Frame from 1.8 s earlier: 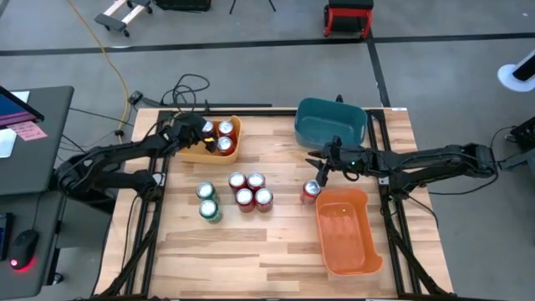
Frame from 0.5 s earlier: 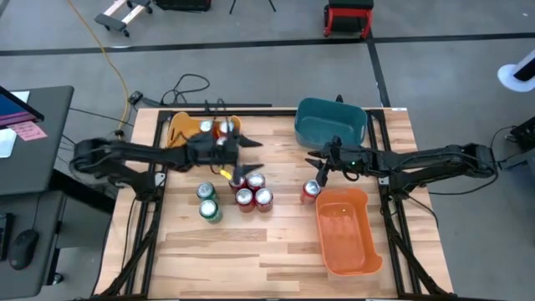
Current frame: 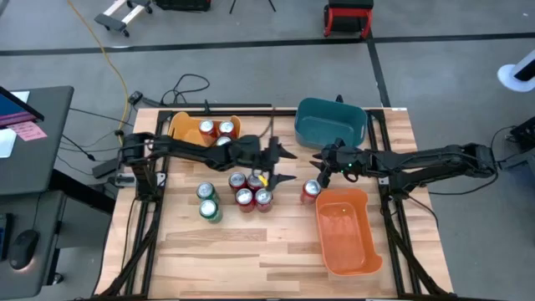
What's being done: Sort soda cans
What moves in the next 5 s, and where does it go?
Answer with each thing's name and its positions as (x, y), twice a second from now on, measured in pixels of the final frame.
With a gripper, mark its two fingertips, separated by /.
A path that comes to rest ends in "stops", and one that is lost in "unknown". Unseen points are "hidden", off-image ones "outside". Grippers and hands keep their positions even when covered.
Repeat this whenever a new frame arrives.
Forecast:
orange soda can: (310, 192) (310, 192) (310, 192) (311, 192) (310, 192) (310, 191) (306, 186) (290, 168) (249, 147) (217, 136) (202, 135)
robot's left gripper: (297, 158)/(296, 177) (308, 177)/(304, 194) (312, 181)/(309, 198) (314, 180)/(312, 200) (316, 182)/(313, 202) (315, 183)/(313, 199) (312, 177)/(312, 193) (298, 154)/(301, 171) (252, 128)/(260, 143) (210, 125)/(222, 136) (197, 125)/(209, 133)
robot's right gripper: (310, 162)/(313, 156) (313, 169)/(316, 163) (311, 171)/(314, 165) (315, 168)/(318, 163) (314, 166)/(317, 160) (314, 166)/(317, 160) (316, 167)/(319, 162) (316, 169)/(319, 164) stops

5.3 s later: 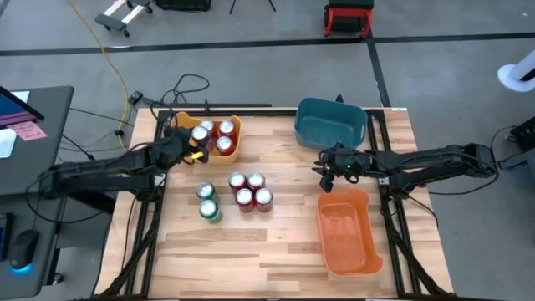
orange soda can: (201, 137) (205, 145) stops
robot's left gripper: (196, 127)/(209, 135) (200, 136)/(212, 143) (206, 137)/(218, 145) (200, 131)/(215, 140) (202, 127)/(216, 137) (223, 143)/(228, 161) (236, 163)/(242, 183) stops
robot's right gripper: (312, 169)/(314, 163) (310, 168)/(313, 163) (302, 167)/(305, 161) (299, 171)/(301, 164) (297, 174)/(300, 164) (289, 198)/(287, 186) (279, 203)/(277, 184) (268, 200)/(269, 180) (268, 205)/(269, 184) (264, 205)/(266, 185) (263, 203)/(266, 182)

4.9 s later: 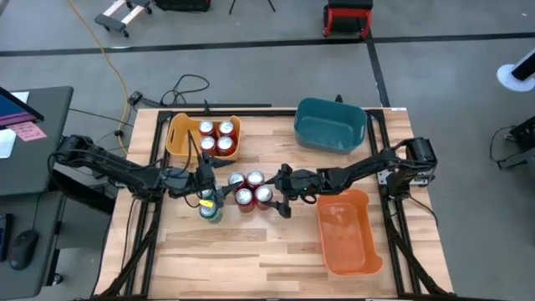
red soda can: (255, 182) (255, 181) (255, 181) (255, 181) (255, 181) (255, 181) (255, 181) (255, 181) (257, 181) (267, 181) (275, 181)
red soda can: (237, 184) (237, 184) (237, 184) (237, 184) (237, 184) (237, 184) (237, 184) (237, 184) (239, 184) (251, 187) (262, 192)
red soda can: (245, 200) (245, 200) (245, 200) (244, 200) (237, 202) (231, 203) (229, 203) (229, 203) (229, 203) (230, 200) (227, 198)
red soda can: (263, 197) (264, 197) (263, 197) (262, 198) (255, 199) (248, 199) (247, 199) (247, 199) (247, 199) (250, 205) (251, 208)
robot's left gripper: (236, 161)/(243, 180) (236, 161)/(243, 181) (236, 161)/(243, 181) (236, 161)/(243, 180) (236, 161)/(243, 180) (236, 164)/(243, 182) (235, 156)/(245, 172) (220, 160)/(228, 175) (226, 168)/(229, 176) (246, 171)/(248, 179) (264, 171)/(266, 179)
robot's right gripper: (264, 203)/(266, 183) (264, 202)/(267, 181) (266, 206)/(267, 186) (264, 205)/(265, 186) (263, 200)/(264, 189) (271, 198)/(271, 194) (287, 181)/(287, 177) (294, 176)/(295, 172) (295, 169)/(296, 166) (297, 170)/(297, 167) (299, 174)/(299, 170)

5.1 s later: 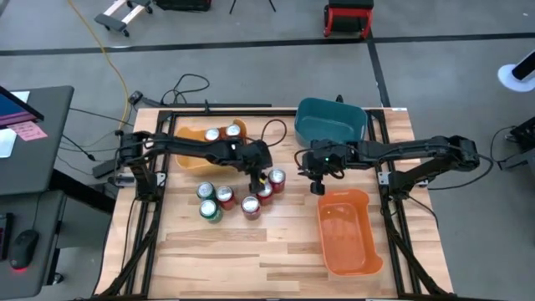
red soda can: (277, 181) (283, 182) (280, 182) (279, 181) (282, 178) (288, 172) (294, 163) (303, 139) (311, 116) stops
robot's left gripper: (266, 170)/(268, 178) (264, 171)/(265, 179) (240, 165)/(242, 173) (256, 164)/(257, 172) (269, 171)/(269, 179) (270, 170)/(271, 179) (258, 159)/(260, 167) (247, 156)/(250, 164) (244, 158)/(248, 167) stops
robot's right gripper: (299, 175)/(299, 169) (292, 183)/(292, 168) (287, 187)/(288, 166) (281, 190)/(279, 169) (279, 188)/(278, 169) (279, 185)/(280, 170) (291, 165)/(293, 151) (306, 118)/(315, 106) (307, 109)/(317, 101) (303, 116)/(314, 108) (304, 116)/(317, 105)

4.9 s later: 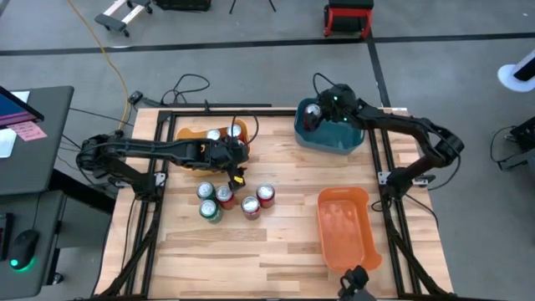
red soda can: (266, 196) (266, 196) (266, 196) (267, 196) (269, 196) (272, 198) (274, 202) (276, 202) (277, 201) (278, 195) (299, 149)
robot's left gripper: (244, 159)/(247, 168) (242, 160)/(245, 168) (240, 181)/(242, 190) (246, 190)/(247, 207) (255, 185)/(256, 205) (266, 190)/(264, 210) (268, 194)/(265, 214) (271, 195)/(268, 215) (271, 196)/(268, 216) (267, 185)/(267, 206) (254, 170)/(257, 191)
robot's right gripper: (303, 115)/(316, 105) (302, 126)/(313, 113) (294, 167)/(298, 148) (295, 189)/(296, 168) (288, 194)/(289, 173) (278, 202)/(278, 182) (276, 209)/(274, 189) (277, 209)/(276, 189) (277, 208)/(276, 191) (279, 200)/(279, 186) (300, 155)/(304, 141)

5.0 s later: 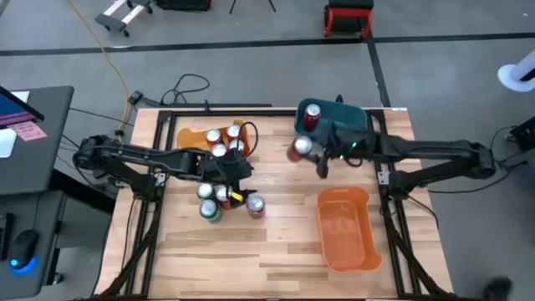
red soda can: (299, 149) (315, 124) (308, 127) stops
robot's left gripper: (254, 170)/(257, 191) (253, 170)/(256, 191) (250, 170)/(254, 190) (246, 171)/(250, 191) (245, 172)/(249, 192) (246, 171)/(250, 191) (242, 178)/(245, 198) (241, 187)/(244, 207) (247, 188)/(249, 209) (254, 195)/(255, 214) (271, 193)/(272, 213)
robot's right gripper: (300, 155)/(304, 141) (312, 126)/(319, 116) (305, 130)/(312, 121) (302, 134)/(311, 123) (307, 136)/(316, 126) (306, 135)/(315, 123) (308, 128)/(317, 117) (307, 150)/(311, 133) (301, 181)/(301, 161) (290, 202)/(288, 182) (285, 208)/(283, 188)

